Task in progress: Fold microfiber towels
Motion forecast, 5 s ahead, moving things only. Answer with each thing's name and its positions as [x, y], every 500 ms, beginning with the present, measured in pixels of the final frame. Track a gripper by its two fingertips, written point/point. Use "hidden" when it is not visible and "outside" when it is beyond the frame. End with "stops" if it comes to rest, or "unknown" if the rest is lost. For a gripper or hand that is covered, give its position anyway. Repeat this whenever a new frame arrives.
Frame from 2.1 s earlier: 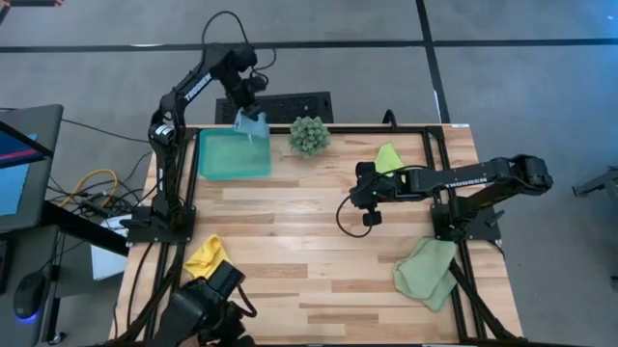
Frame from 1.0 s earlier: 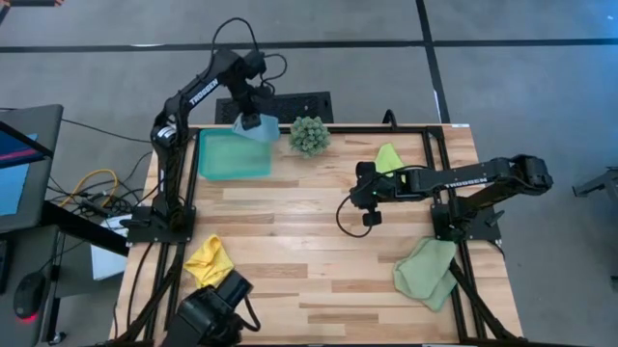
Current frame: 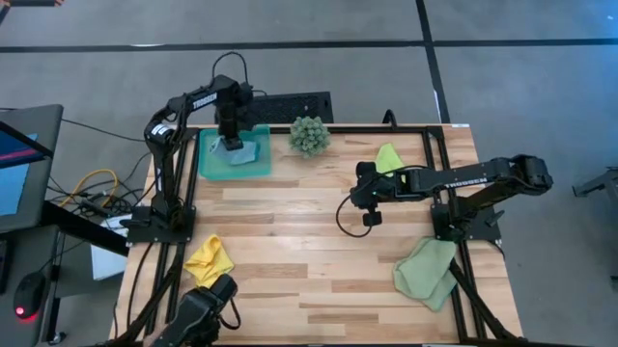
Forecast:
light blue towel: [235, 150] [227, 149] [221, 148] [221, 148] [231, 150] [240, 151] [244, 152] stops
robot's left gripper: [228, 150]/[228, 150] [212, 141]/[216, 146] [217, 126]/[227, 132] [227, 154]/[227, 154] [240, 161]/[240, 161] [269, 154]/[269, 154] [255, 146]/[255, 146] [227, 160]/[227, 160] [254, 150]/[254, 150] [293, 200]/[293, 200] [303, 221]/[303, 221]
robot's right gripper: [352, 199]/[351, 191] [352, 199]/[351, 191] [352, 199]/[351, 191] [352, 199]/[351, 192] [352, 199]/[351, 191] [352, 199]/[351, 192] [352, 199]/[351, 192] [352, 199]/[351, 192] [365, 189]/[366, 181] [373, 189]/[375, 182] [378, 196]/[379, 191]

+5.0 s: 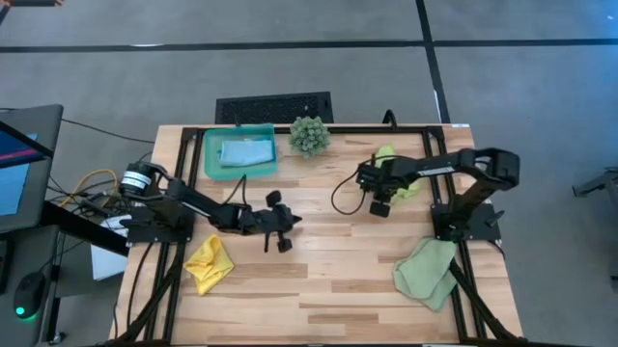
lime green towel: [394, 176] [339, 231] [340, 246] [347, 247] [344, 247] [350, 261] [353, 271] [355, 273] [355, 241] stops
robot's left gripper: [303, 221]/[303, 221] [304, 224]/[304, 224] [298, 237]/[298, 237] [313, 231]/[313, 236] [319, 223]/[320, 227] [333, 229]/[333, 231] [349, 236]/[349, 245] [353, 239]/[353, 240] [355, 225]/[355, 225] [346, 259]/[346, 259] [337, 253]/[335, 262]
robot's right gripper: [378, 196]/[379, 191] [342, 227]/[342, 226] [353, 241]/[352, 231] [367, 248]/[365, 236] [362, 238]/[362, 237] [368, 253]/[367, 250] [375, 278]/[368, 268] [375, 267]/[371, 254] [373, 244]/[373, 234] [372, 241]/[372, 231] [369, 239]/[370, 230]

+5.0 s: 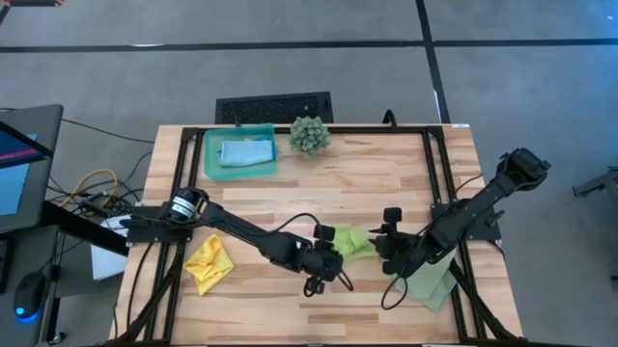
lime green towel: [351, 242] [351, 242] [351, 242] [352, 242] [354, 241] [352, 235] [348, 225] [331, 225] [331, 225] [333, 235] [338, 227]
robot's left gripper: [337, 253]/[335, 262] [348, 226]/[350, 237] [344, 228]/[344, 238] [354, 232]/[352, 242] [356, 224]/[356, 225] [363, 194]/[363, 194] [311, 196]/[311, 196] [289, 198]/[289, 198] [289, 211]/[289, 211] stops
robot's right gripper: [369, 239]/[370, 230] [369, 239]/[369, 230] [369, 239]/[369, 231] [368, 240]/[368, 231] [367, 240]/[367, 232] [377, 243]/[378, 235] [373, 249]/[372, 241] [360, 248]/[358, 242] [353, 250]/[353, 247] [365, 221]/[365, 220] [369, 218]/[369, 213]

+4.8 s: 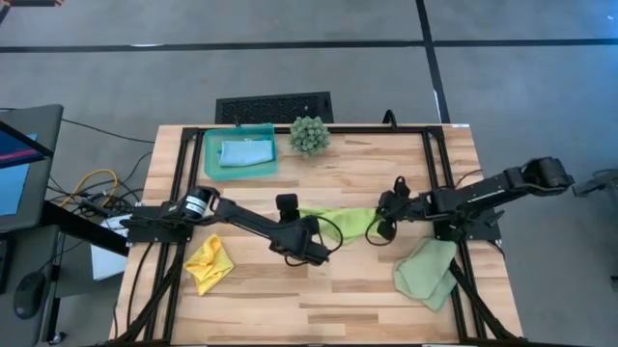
lime green towel: [336, 225] [341, 231] [317, 239] [318, 239] [318, 239] [332, 261] [339, 239] [339, 217] [340, 220] [342, 248] [340, 279]
robot's left gripper: [291, 209]/[291, 209] [302, 220]/[302, 220] [299, 208]/[299, 208] [307, 212]/[307, 212] [307, 214]/[307, 214] [305, 226]/[305, 226] [298, 213]/[298, 213] [296, 209]/[296, 209] [297, 215]/[297, 215] [338, 271]/[338, 271] [338, 246]/[338, 246]
robot's right gripper: [373, 211]/[374, 209] [369, 245]/[367, 241] [366, 242]/[365, 238] [345, 278]/[340, 266] [325, 260]/[323, 254] [348, 287]/[347, 286] [373, 204]/[374, 203] [373, 194]/[378, 186] [369, 221]/[370, 211] [379, 264]/[374, 257] [363, 268]/[358, 258]

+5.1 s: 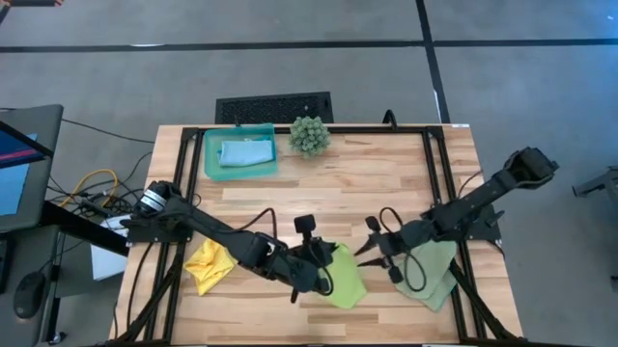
lime green towel: [339, 277] [327, 263] [334, 238] [362, 255] [371, 264] [368, 253] [360, 220] [352, 187] [332, 202] [327, 229] [331, 235]
robot's left gripper: [337, 245]/[337, 245] [329, 230]/[329, 230] [322, 233]/[324, 236] [314, 237]/[319, 249] [346, 238]/[346, 253] [362, 260]/[358, 274] [362, 284]/[360, 288] [337, 220]/[337, 221] [320, 223]/[320, 223] [332, 266]/[332, 266] [350, 252]/[350, 252]
robot's right gripper: [357, 267]/[353, 256] [343, 273]/[341, 268] [359, 239]/[359, 239] [376, 237]/[376, 236] [372, 255]/[372, 255] [378, 266]/[377, 266] [378, 267]/[378, 267] [365, 187]/[365, 186] [341, 228]/[341, 227] [354, 272]/[350, 266] [373, 259]/[371, 248]

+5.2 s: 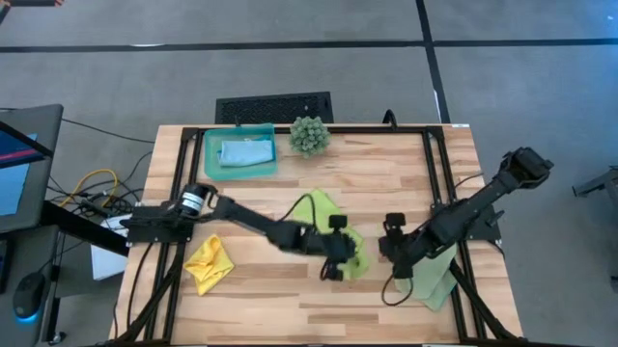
lime green towel: [331, 235] [332, 236] [332, 238] [328, 240] [322, 240] [315, 236] [308, 232] [306, 245] [303, 259] stops
robot's left gripper: [359, 243]/[358, 249] [364, 235]/[362, 245] [361, 243]/[361, 244] [334, 251]/[334, 251] [315, 234]/[315, 234] [324, 194]/[324, 194] [326, 206]/[326, 206] [307, 294]/[307, 294] [311, 307]/[311, 307] stops
robot's right gripper: [383, 251]/[382, 242] [387, 258]/[385, 250] [388, 261]/[386, 254] [383, 268]/[381, 260] [368, 273]/[364, 258] [353, 267]/[353, 252] [352, 246]/[353, 236] [343, 255]/[342, 244] [328, 242]/[327, 228] [313, 242]/[313, 231] [333, 259]/[328, 251]

